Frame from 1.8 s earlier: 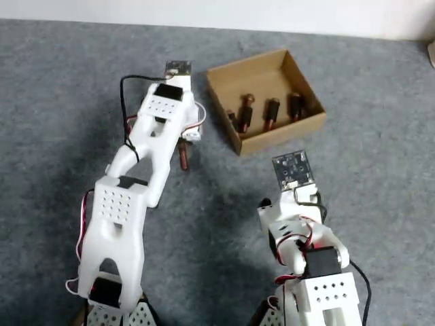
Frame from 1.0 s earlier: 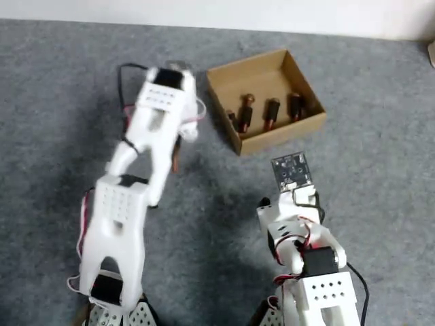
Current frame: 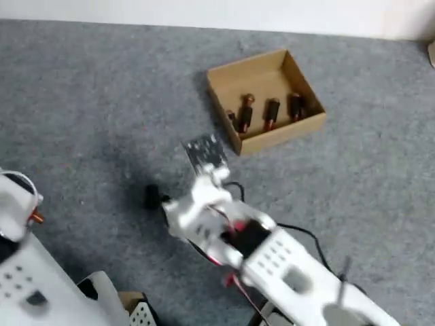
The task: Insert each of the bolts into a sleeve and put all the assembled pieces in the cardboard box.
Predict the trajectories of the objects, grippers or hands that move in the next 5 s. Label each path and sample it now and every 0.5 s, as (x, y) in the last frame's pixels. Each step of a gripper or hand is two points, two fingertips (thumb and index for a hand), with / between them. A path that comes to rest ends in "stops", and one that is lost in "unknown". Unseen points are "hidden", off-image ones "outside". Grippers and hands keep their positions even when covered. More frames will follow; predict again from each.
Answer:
copper bolt: (20, 207) hidden hidden hidden hidden hidden (96, 147) (135, 149) (181, 152) (194, 156) (194, 157)
black sleeve: (152, 196) (152, 196) hidden hidden hidden (150, 167) (176, 164) (204, 185) (207, 191) (207, 191) (217, 182)
left gripper: (7, 206)/(15, 196) (3, 198)/(12, 187) (0, 200)/(8, 190) (0, 200)/(8, 190) (0, 199)/(8, 190) (1, 197)/(10, 188) (53, 163)/(64, 161) (126, 143)/(141, 141) (167, 144)/(184, 139) (180, 147)/(197, 143) (180, 148)/(197, 143)
right gripper: (164, 197)/(197, 173) (149, 202)/(180, 191) (144, 199)/(169, 194) (144, 199)/(161, 196) (144, 194)/(159, 191) (144, 177)/(158, 172) (170, 169)/(184, 162) (197, 190)/(211, 180) (199, 195)/(214, 184) (199, 196)/(214, 184) (208, 187)/(224, 176)

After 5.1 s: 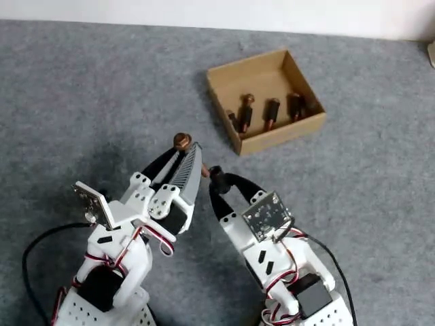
copper bolt: (194, 157) (197, 159) (214, 177) (217, 183) (219, 187) (222, 186) (228, 181) (245, 150) (271, 105) (288, 87) (285, 104)
black sleeve: (219, 179) (212, 184) (217, 183) (218, 185) (219, 187) (222, 186) (228, 181) (245, 150) (264, 113) hidden (284, 99)
left gripper: (180, 147)/(197, 143) (183, 149)/(200, 145) (203, 166)/(218, 163) (204, 166)/(225, 167) (190, 157)/(213, 157) (178, 150)/(193, 148) (169, 144)/(175, 143) (146, 139)/(152, 136) (129, 138)/(134, 136) (128, 138)/(134, 135) (137, 138)/(143, 136)
right gripper: (211, 185)/(226, 174) (204, 190)/(220, 178) (209, 189)/(224, 176) (210, 190)/(226, 178) (210, 190)/(226, 179) (212, 189)/(228, 178) (218, 183)/(234, 174) (237, 152)/(252, 145) (264, 110)/(278, 105) (282, 93)/(296, 92) (277, 90)/(306, 88)
human hand: outside outside outside outside outside outside outside outside outside (325, 319)/(372, 277) (336, 322)/(323, 298)

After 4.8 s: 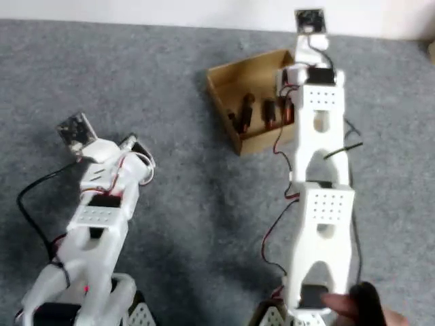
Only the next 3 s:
copper bolt with black sleeve: (269, 114) (260, 115) (257, 115) stops
left gripper: (128, 138)/(134, 135) (151, 138)/(158, 137) (151, 161)/(160, 168) (142, 197)/(151, 209) (143, 221)/(152, 226) (146, 225)/(154, 230) (146, 225)/(154, 231)
right gripper: (279, 96)/(302, 95) (273, 80)/(311, 78) (290, 98)/(348, 94) (301, 153)/(365, 145) (310, 191)/(361, 192) (307, 221)/(349, 227) (307, 234)/(343, 241)

